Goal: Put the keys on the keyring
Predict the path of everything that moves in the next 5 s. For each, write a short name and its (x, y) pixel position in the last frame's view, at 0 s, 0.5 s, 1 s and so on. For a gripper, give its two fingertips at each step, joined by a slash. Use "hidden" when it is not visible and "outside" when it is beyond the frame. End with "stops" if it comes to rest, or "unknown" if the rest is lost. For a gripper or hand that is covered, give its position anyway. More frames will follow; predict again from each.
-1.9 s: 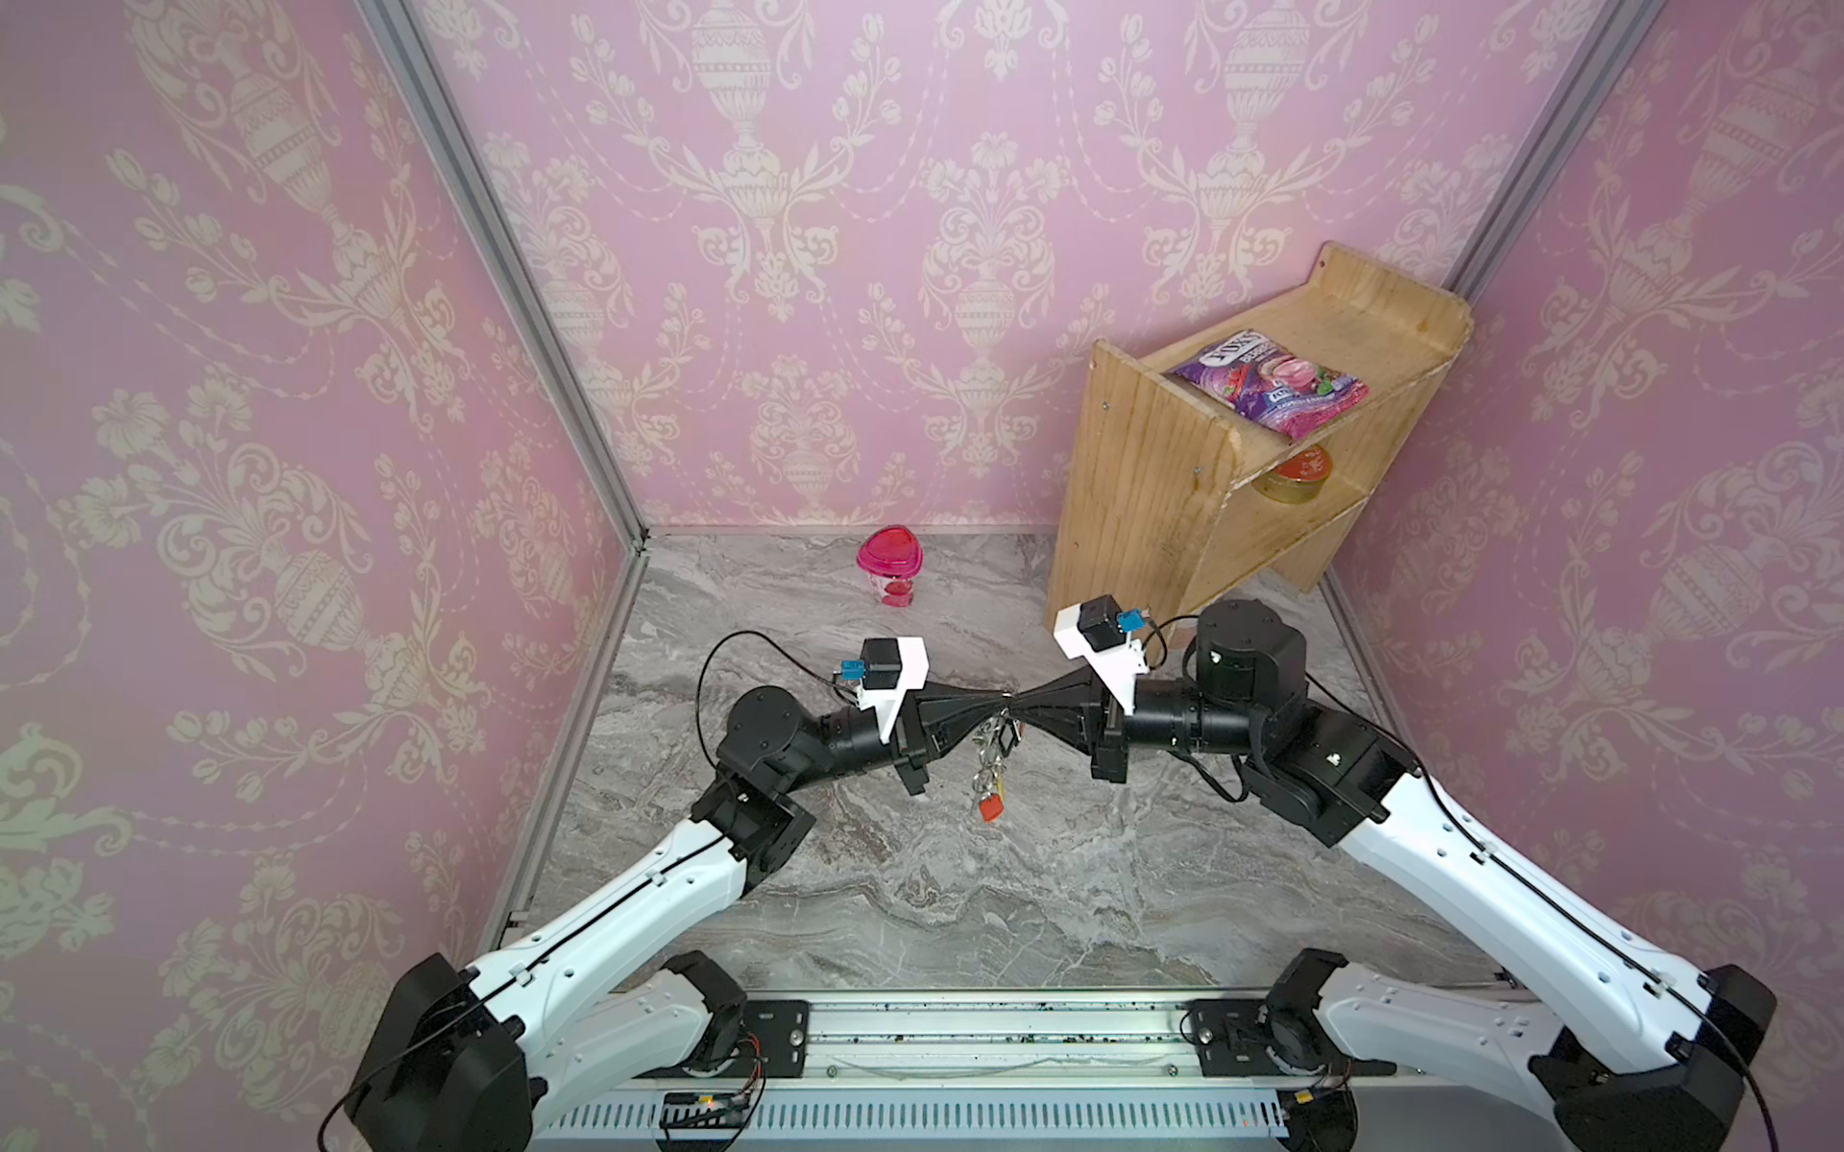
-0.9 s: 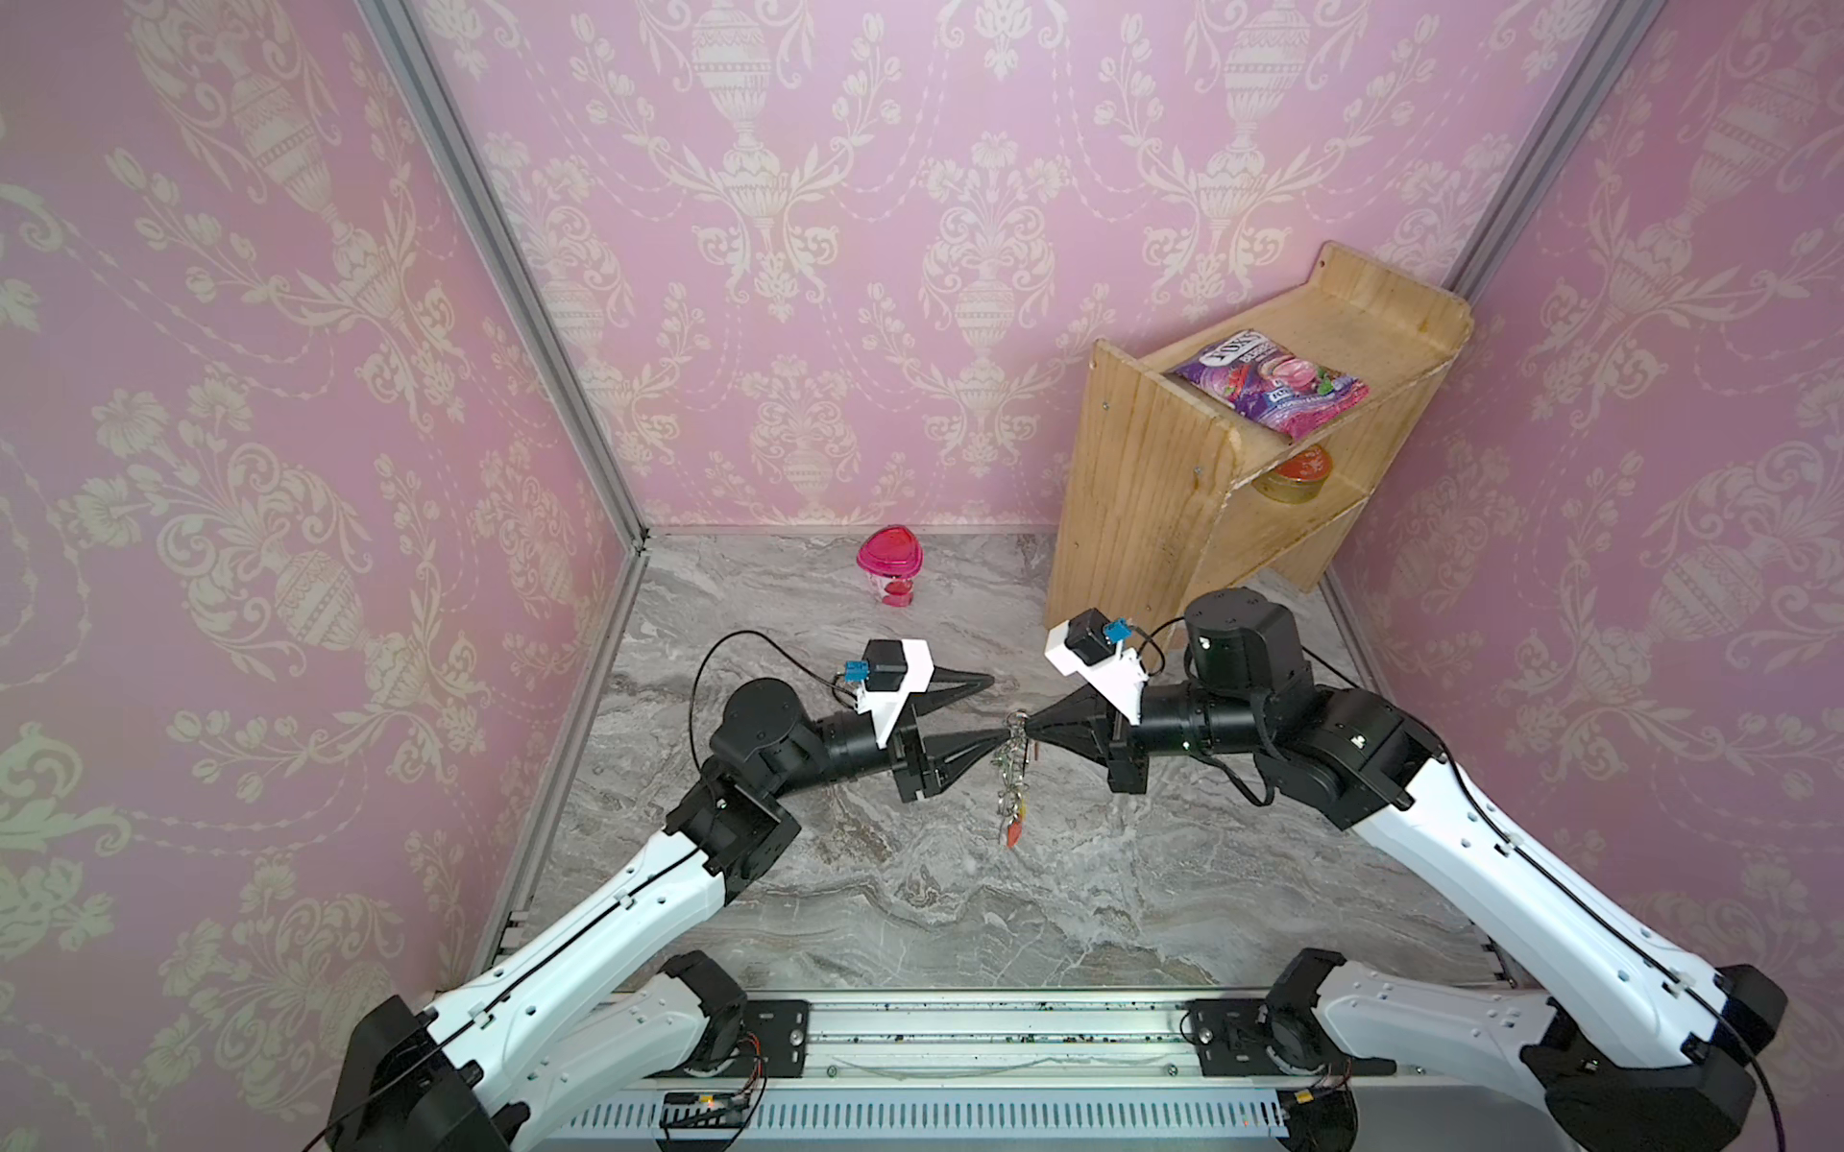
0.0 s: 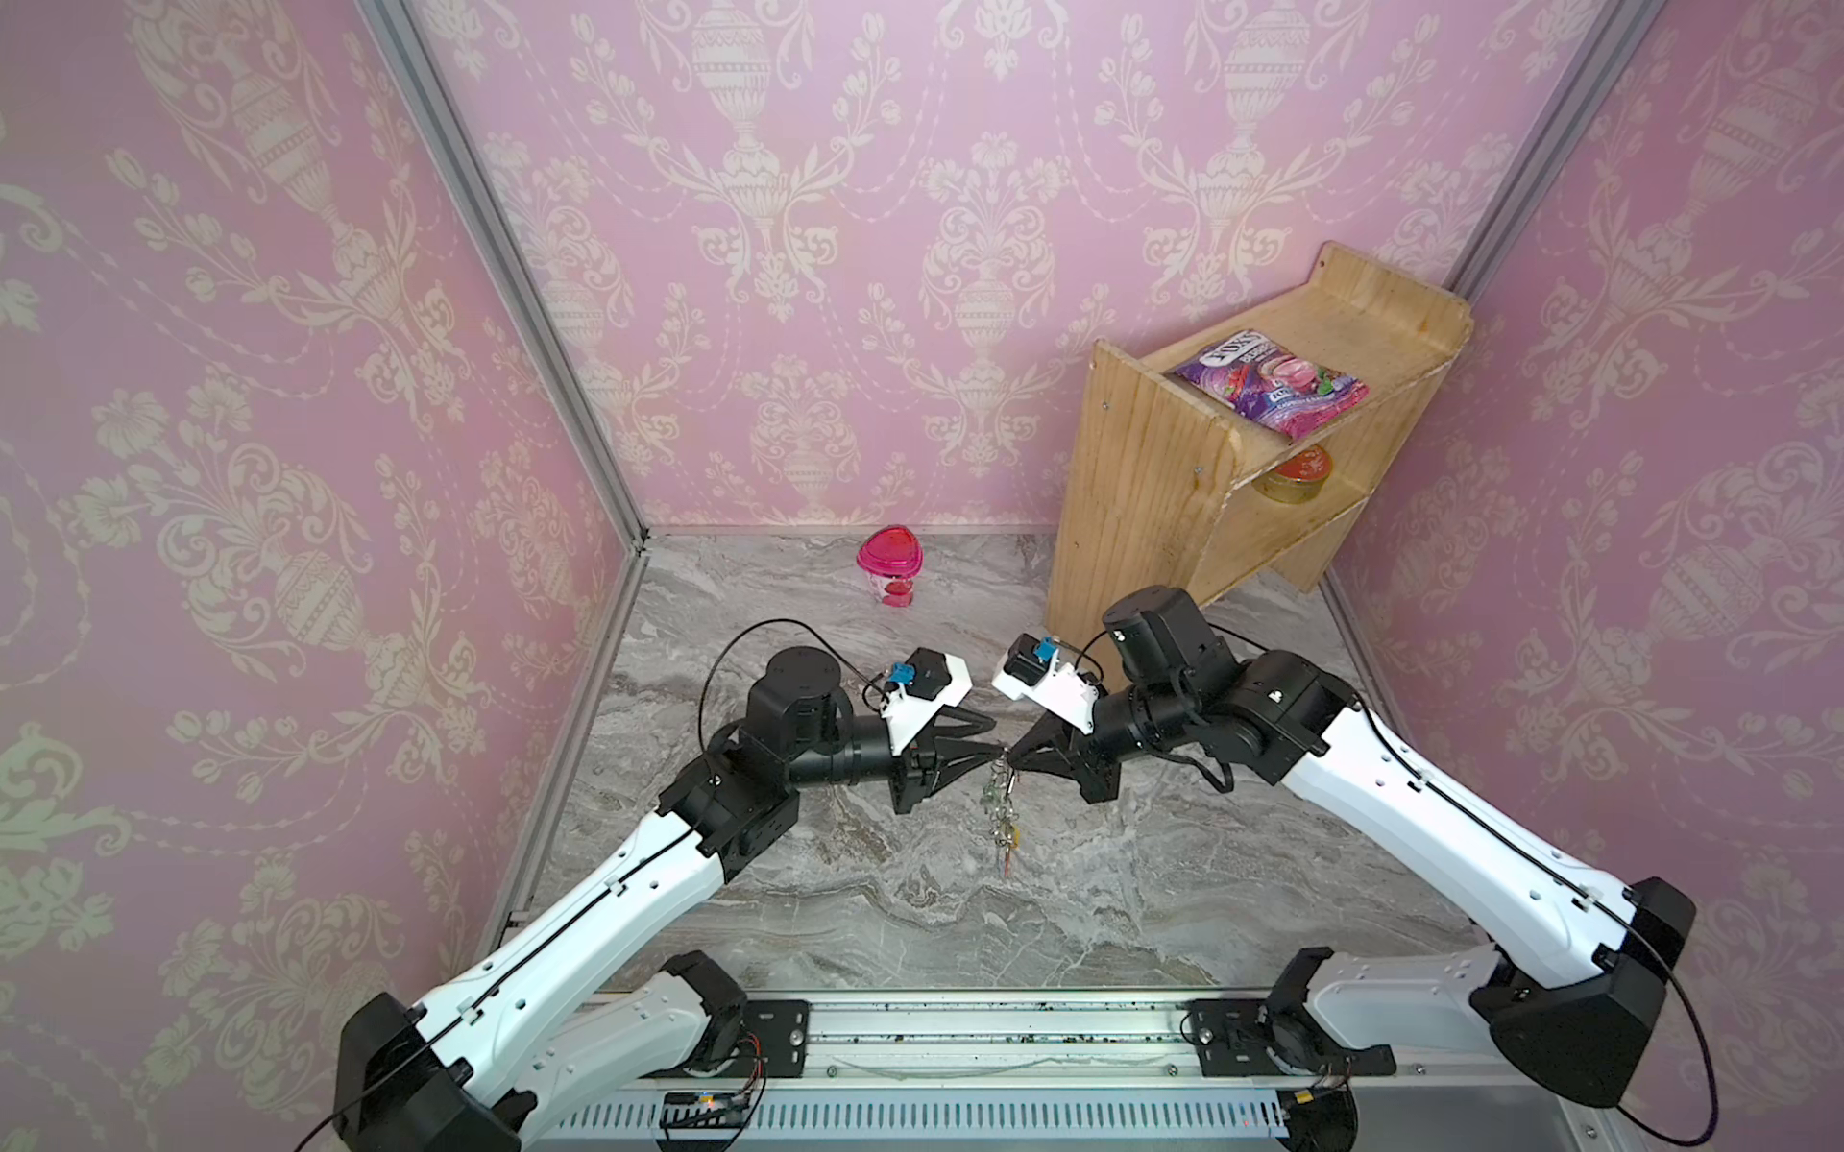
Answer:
metal keyring with tagged keys: (1003, 812) (1006, 812) (1006, 812) (1006, 815) (1010, 799) (1014, 786) (1012, 785) (1009, 782) (998, 774) stops
robot's left gripper: (992, 726)/(1001, 752) (1001, 741)/(1005, 757) (1005, 749)/(1006, 754) (1008, 753)/(1008, 755) (1011, 738)/(1012, 739) (1014, 724)/(1015, 725) (1014, 718)/(1014, 719) (1013, 716)/(1013, 718) (1005, 709)/(1005, 711) (1005, 695)/(1005, 696) (1002, 691)/(1003, 692)
robot's right gripper: (1010, 760)/(1010, 760) (1010, 760)/(1010, 760) (1009, 760)/(1009, 760) (1009, 767)/(1013, 750) (1025, 749)/(1029, 731) (1030, 732)/(1032, 719) (1028, 737)/(1029, 729) (1028, 727)/(1028, 727) (1023, 726)/(1023, 726) (1008, 719)/(1008, 718) (1029, 748)/(1035, 731)

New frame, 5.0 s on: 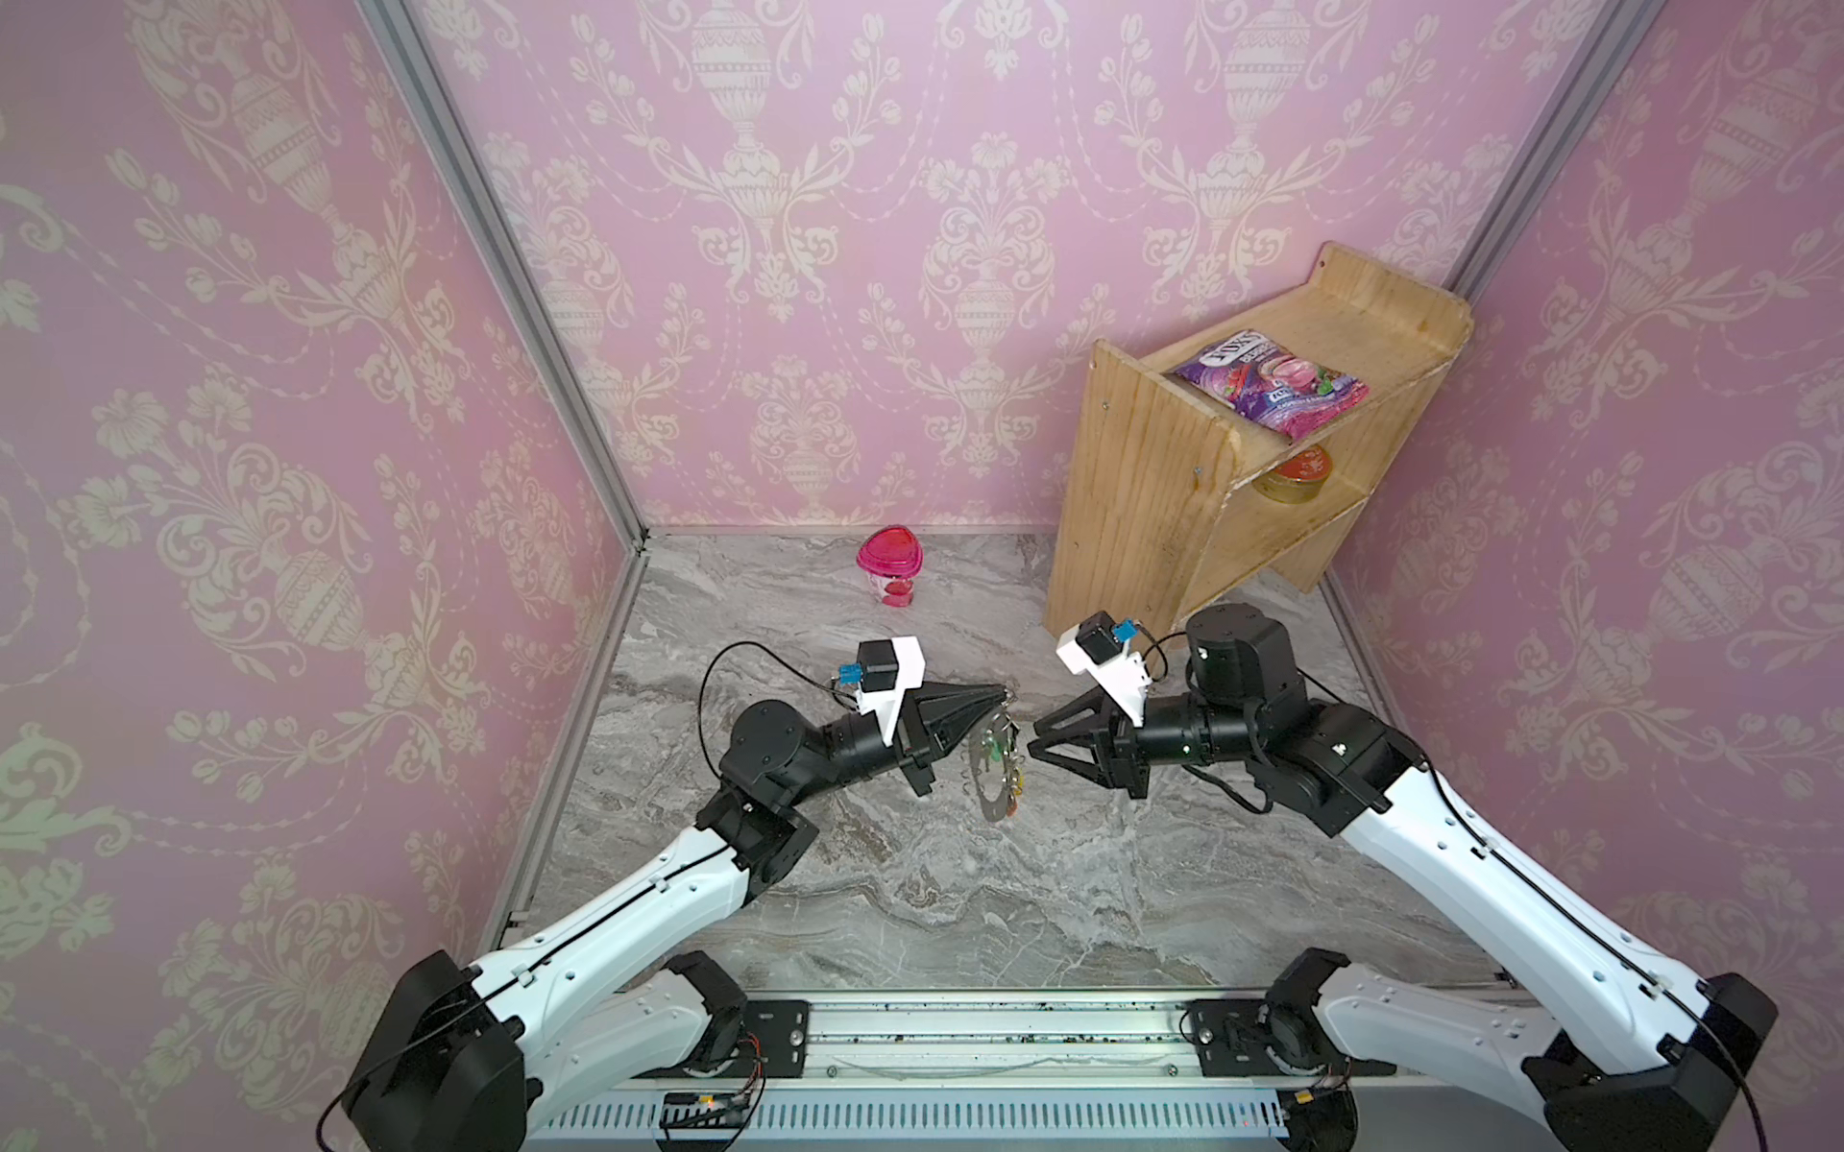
metal keyring with tagged keys: (997, 763) (1006, 769) (1006, 768) (1004, 772) (1003, 776) (1015, 795) (1018, 807) stops
robot's left gripper: (1002, 691)/(1003, 692) (1006, 701)/(1007, 703) (1009, 704)/(1009, 706) (1009, 704)/(1010, 706) (1008, 704)/(1008, 705) (997, 681)/(1017, 734) (1002, 729)/(1012, 757) (1019, 738)/(1022, 749) (1025, 742)/(1028, 753) stops
robot's right gripper: (1029, 748)/(1035, 731) (1030, 717)/(1032, 701) (1016, 717)/(1017, 709) (1011, 715)/(1011, 713) (1011, 716)/(1011, 716) (1028, 735)/(1028, 735) (1025, 762)/(1025, 762) stops

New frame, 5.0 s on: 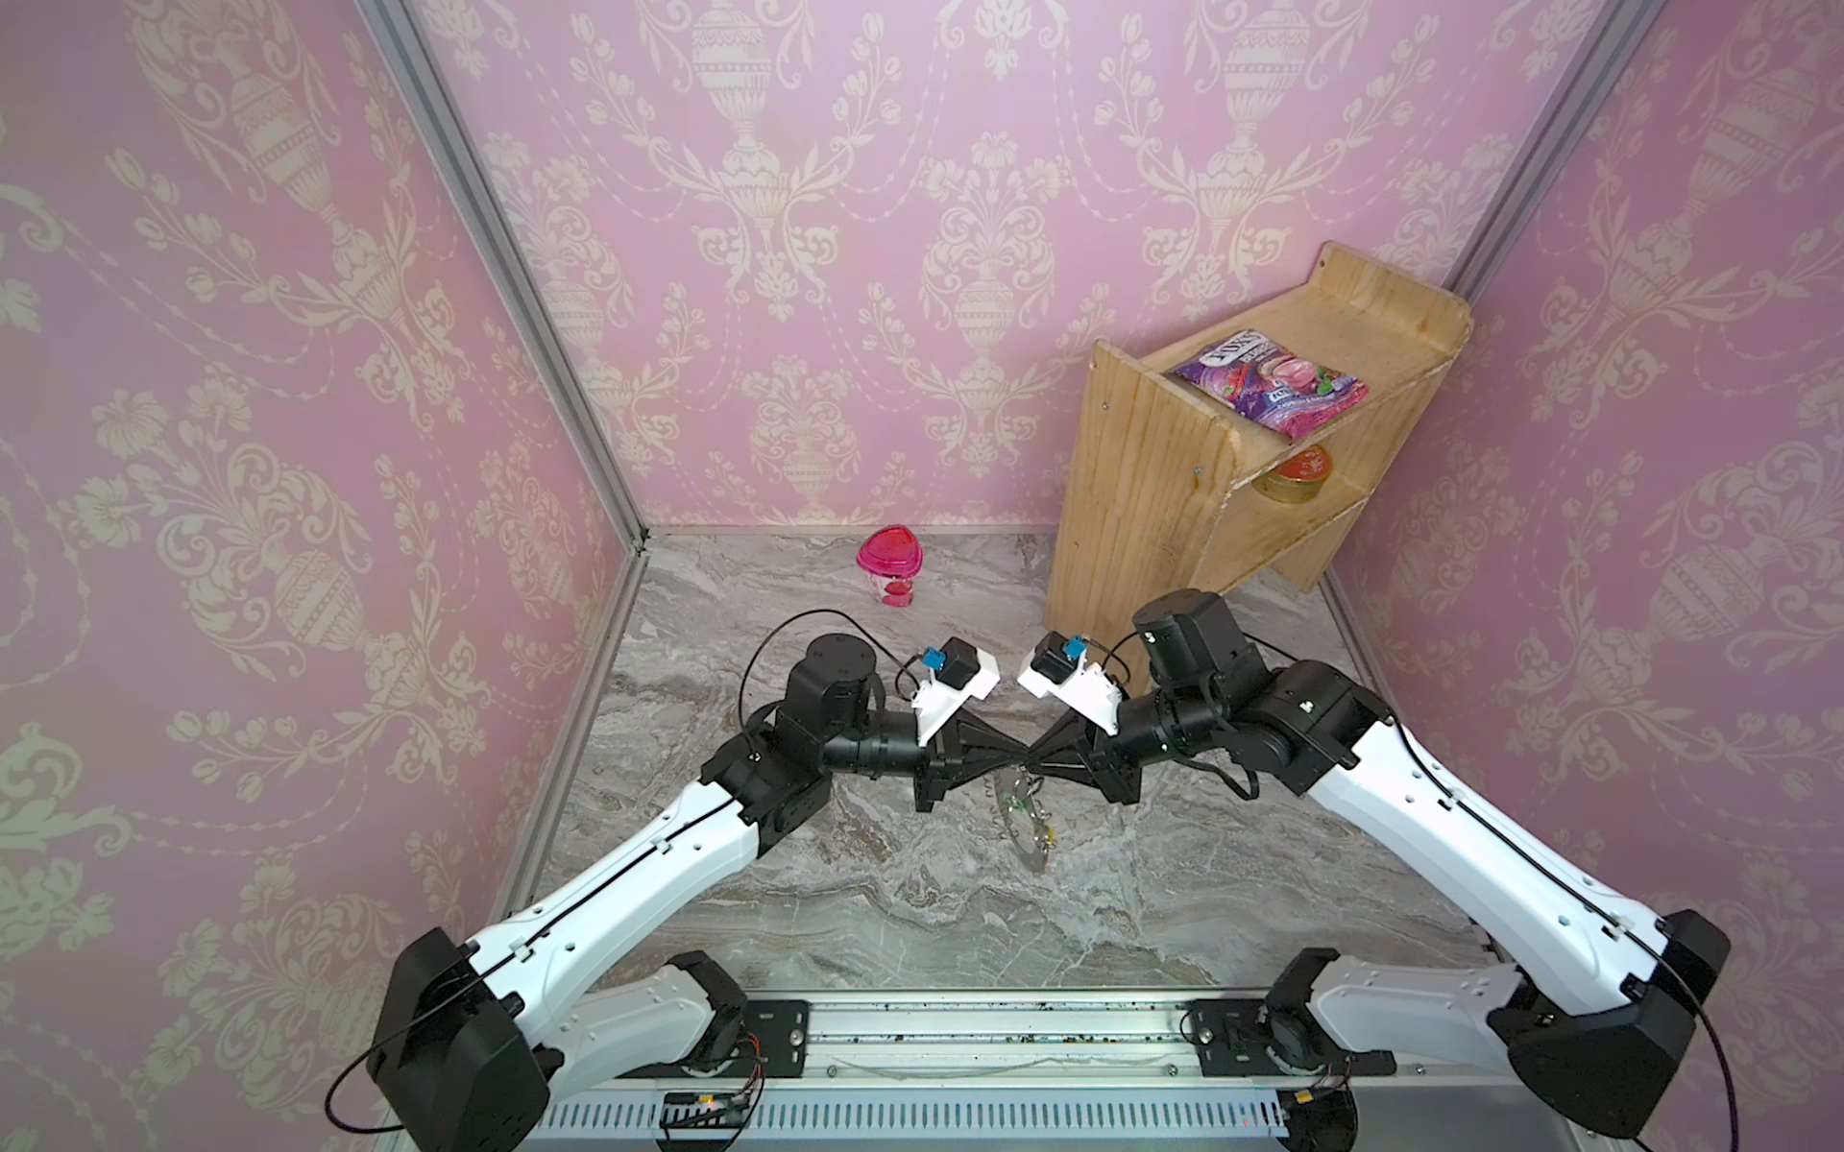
metal keyring with tagged keys: (1026, 815) (1017, 798) (1017, 788) (1026, 783) (1026, 782) (1007, 772) (1015, 753) (1033, 758) (1026, 779) stops
robot's left gripper: (1025, 753)/(1025, 754) (1026, 734)/(1026, 735) (1027, 716)/(1028, 718) (1028, 715)/(1028, 717) (1026, 712)/(1026, 713) (1019, 700)/(1020, 702) (1018, 689)/(1019, 690) (1021, 701)/(1022, 702) (1027, 710)/(1027, 712) stops
robot's right gripper: (1027, 764)/(1029, 758) (1036, 751)/(1041, 733) (1037, 756)/(1041, 736) (1037, 737)/(1037, 735) (1033, 739)/(1033, 739) (1014, 731)/(1014, 731) (1013, 771)/(1019, 754) (1052, 744)/(1058, 727) (1041, 732)/(1043, 721) stops

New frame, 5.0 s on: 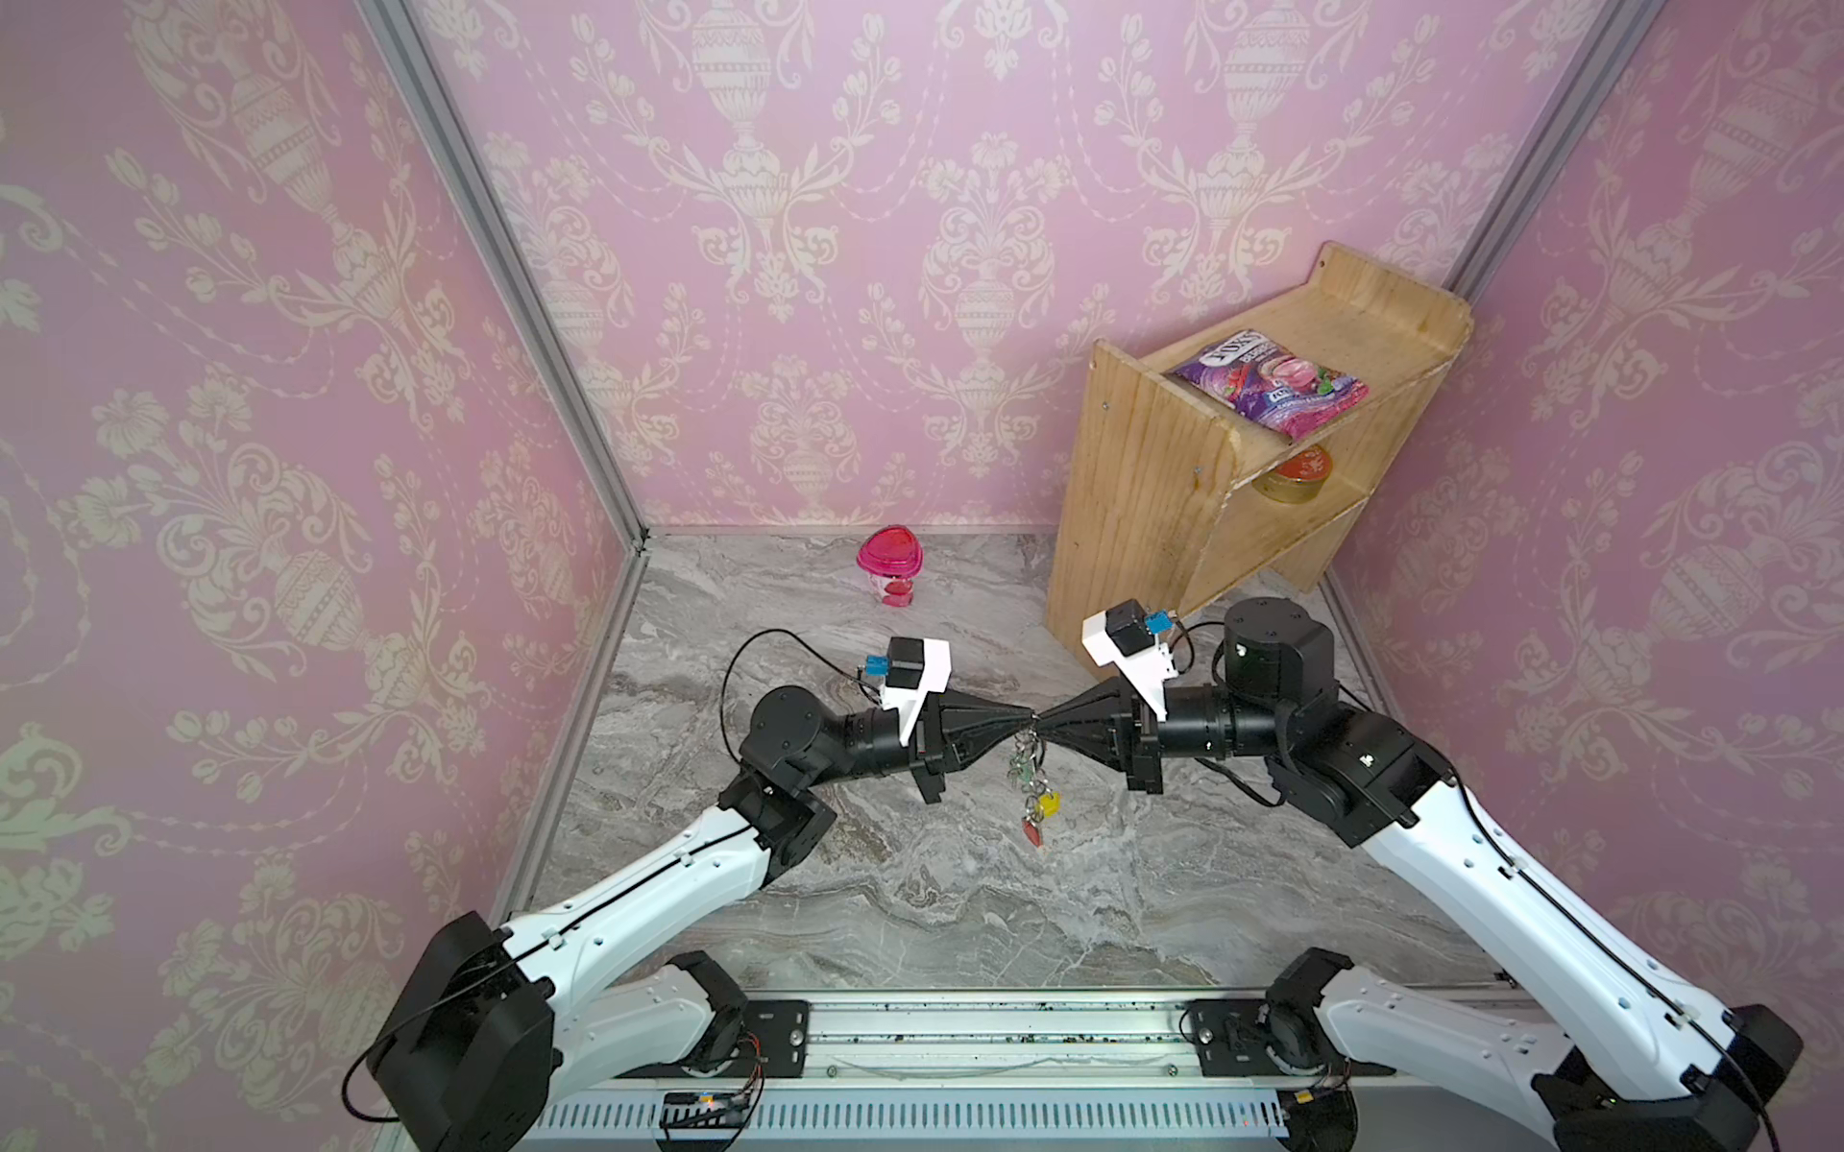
robot's left gripper: (1030, 716)/(1031, 717) (1030, 716)/(1031, 718) (1030, 716)/(1030, 717) (1027, 706)/(1033, 736) (1027, 733)/(1032, 761) (1029, 741)/(1033, 756) (1033, 747)/(1033, 749) (1034, 744)/(1034, 745) (1032, 721)/(1032, 723) (1033, 697)/(1033, 698) (1032, 694)/(1032, 695)

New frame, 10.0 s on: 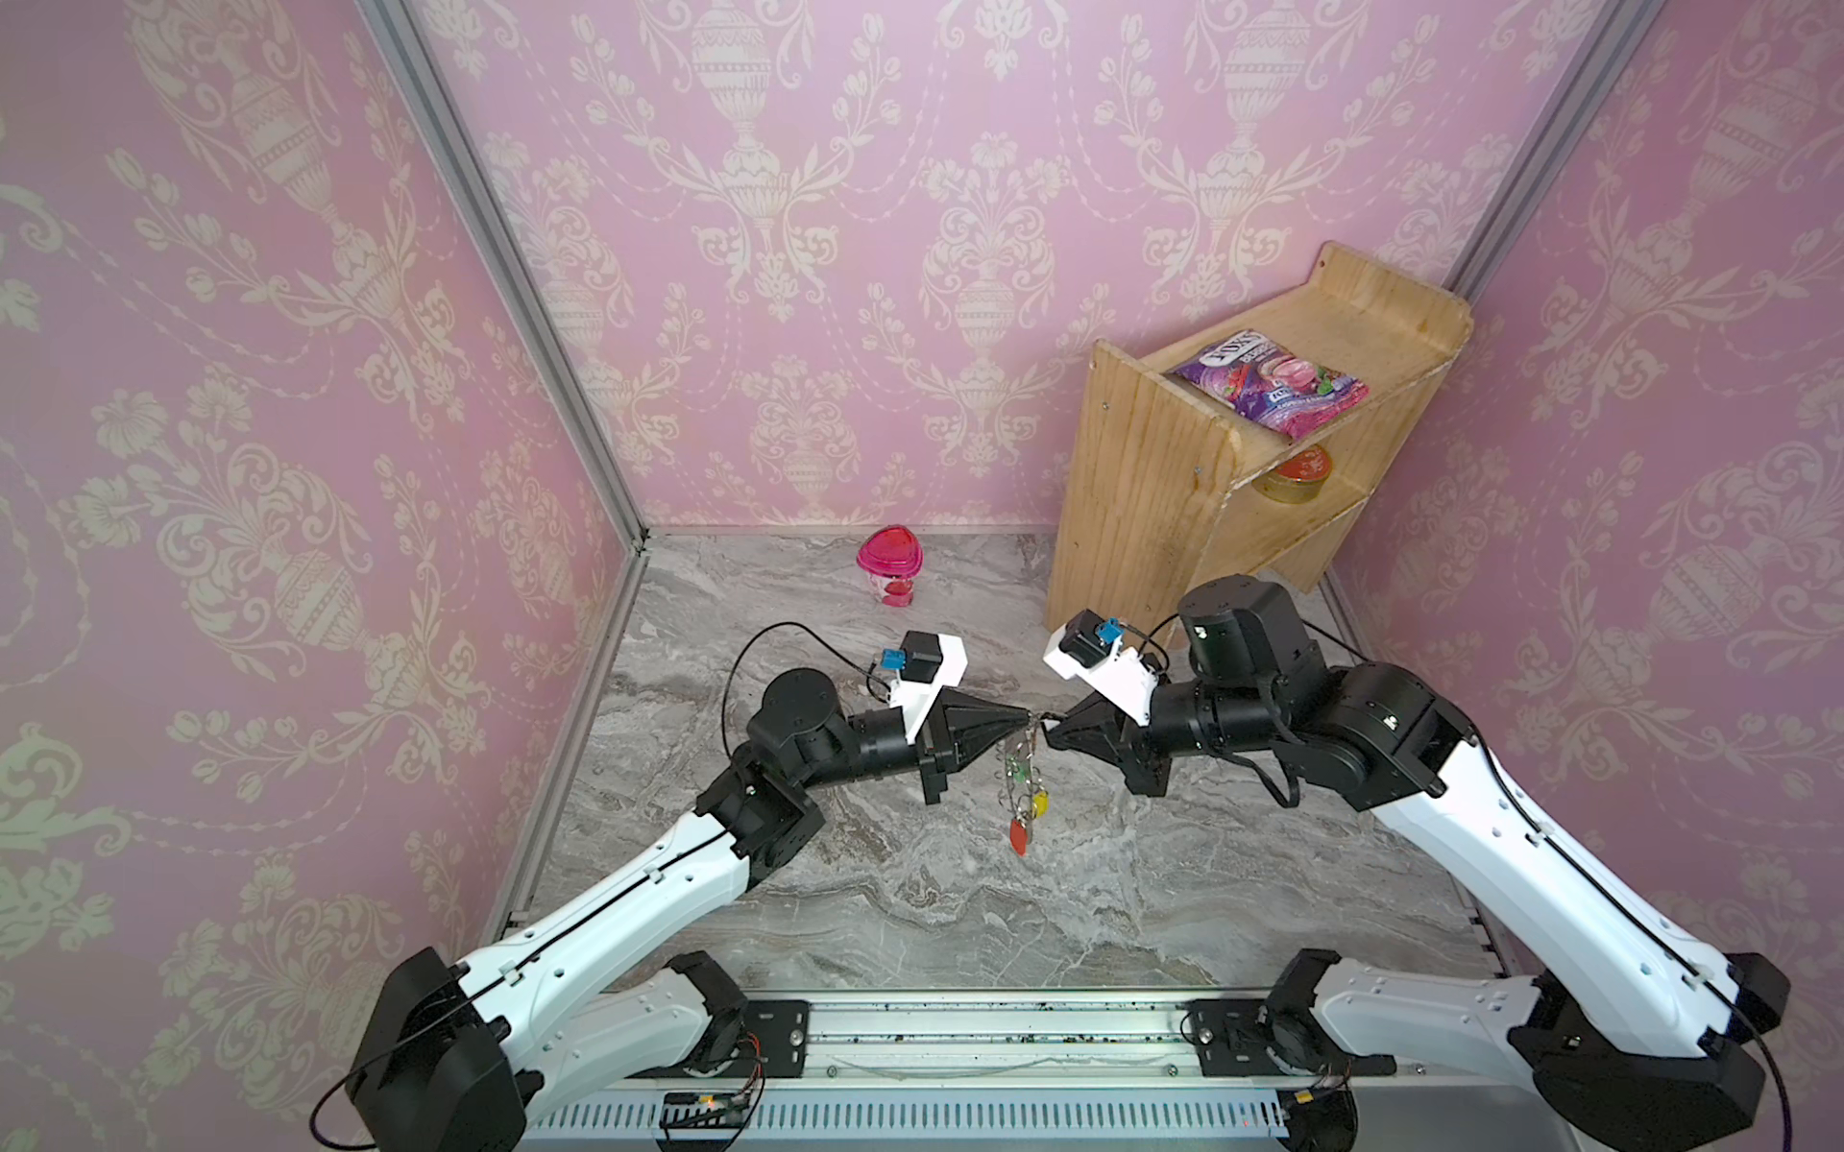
metal keyring with tagged keys: (1023, 783) (1029, 786) (1019, 774) (1008, 773) (966, 787) (958, 802) (991, 827) (1011, 835) stops
purple snack bag: (1268, 383) (1268, 383) (1268, 383) (1268, 383) (1268, 383) (1268, 383) (1268, 383) (1268, 383) (1268, 383) (1302, 383) (1305, 386)
robot's left gripper: (1026, 716)/(1026, 718) (1022, 714)/(1030, 737) (964, 687)/(1006, 758) (892, 691)/(955, 748) (852, 703)/(924, 745) (832, 709)/(906, 748) (845, 706)/(918, 742) (842, 705)/(917, 736) (785, 700)/(865, 711) (743, 694)/(818, 697) (709, 696)/(784, 694)
robot's right gripper: (1051, 733)/(1052, 731) (1055, 729)/(1056, 727) (1049, 724)/(1050, 721) (1025, 741)/(1026, 739) (976, 754)/(977, 752) (964, 776)/(965, 774) (1051, 795)/(1053, 794) (1088, 801)/(1104, 796) (1118, 732)/(1158, 726) (1136, 710)/(1199, 697) (1156, 698)/(1223, 689)

